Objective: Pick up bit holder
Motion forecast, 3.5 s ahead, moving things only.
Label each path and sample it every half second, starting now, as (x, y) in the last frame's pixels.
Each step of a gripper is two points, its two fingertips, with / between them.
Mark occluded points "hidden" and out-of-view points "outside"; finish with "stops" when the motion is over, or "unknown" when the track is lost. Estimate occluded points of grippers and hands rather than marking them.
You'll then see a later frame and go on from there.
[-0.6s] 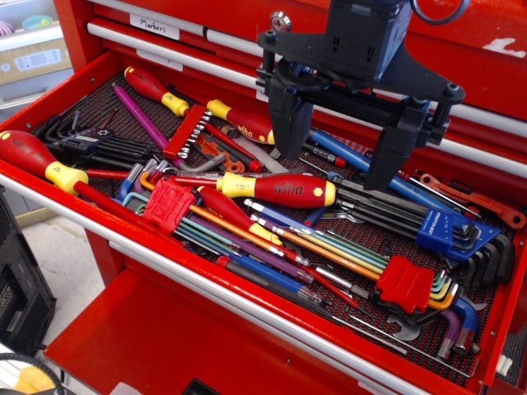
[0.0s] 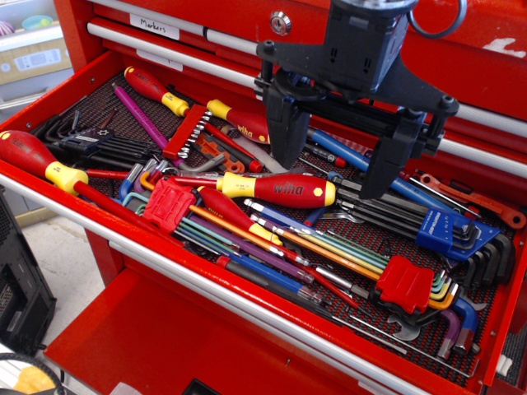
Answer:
red bit holder with silver bits: (187, 132) (187, 132) (187, 132) (187, 132) (187, 132) (187, 130) (186, 126) (185, 122)
black robot gripper: (286, 166)/(368, 198) (229, 137)/(293, 164) (172, 109)/(217, 130) (177, 111)/(215, 132) (175, 118)/(208, 138) (171, 121)/(202, 139) stops

